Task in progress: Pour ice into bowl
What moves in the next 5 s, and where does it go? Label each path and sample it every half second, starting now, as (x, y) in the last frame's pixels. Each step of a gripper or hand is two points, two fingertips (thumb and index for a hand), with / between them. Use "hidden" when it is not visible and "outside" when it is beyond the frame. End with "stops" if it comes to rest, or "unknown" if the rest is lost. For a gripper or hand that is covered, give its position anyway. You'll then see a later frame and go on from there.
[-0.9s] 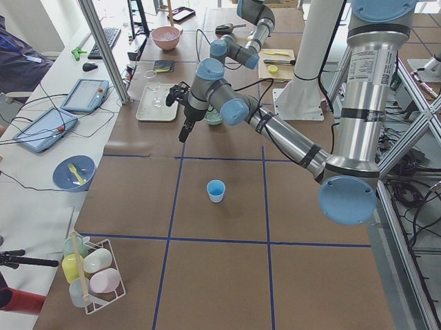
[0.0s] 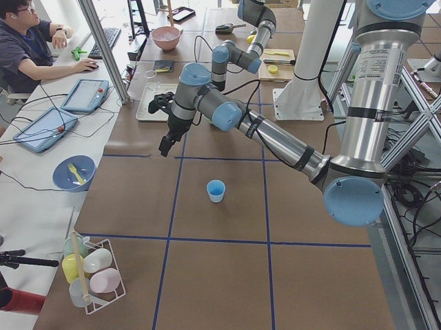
green bowl: hidden hidden (203, 69) (205, 54) (208, 40) (213, 43) (216, 44) stops
hand on the left: (54, 45)/(59, 48) (55, 36)/(56, 37) (56, 27)/(54, 26) (57, 22)/(54, 20) (57, 20)/(53, 17) (56, 19)/(53, 16) (56, 19)/(52, 15) (56, 19)/(52, 16) (56, 19)/(52, 15) (55, 17)/(51, 12) (54, 15)/(50, 10)
robot's left gripper: (164, 155)/(177, 141) (150, 175)/(166, 161) (154, 205)/(169, 187) (164, 217)/(175, 195) (165, 215)/(176, 193) (165, 214)/(175, 192) (164, 214)/(175, 192) (164, 214)/(174, 191) (164, 214)/(174, 192) (163, 214)/(174, 192) (167, 218)/(177, 195)
robot's right gripper: (216, 109)/(216, 108) (212, 102)/(212, 101) (206, 73)/(206, 72) (201, 44)/(201, 44) (210, 35)/(210, 35) (215, 39)/(215, 39) (218, 42)/(218, 41) (218, 40)/(219, 37) (215, 27)/(216, 22) (214, 7)/(213, 1) (217, 0)/outside

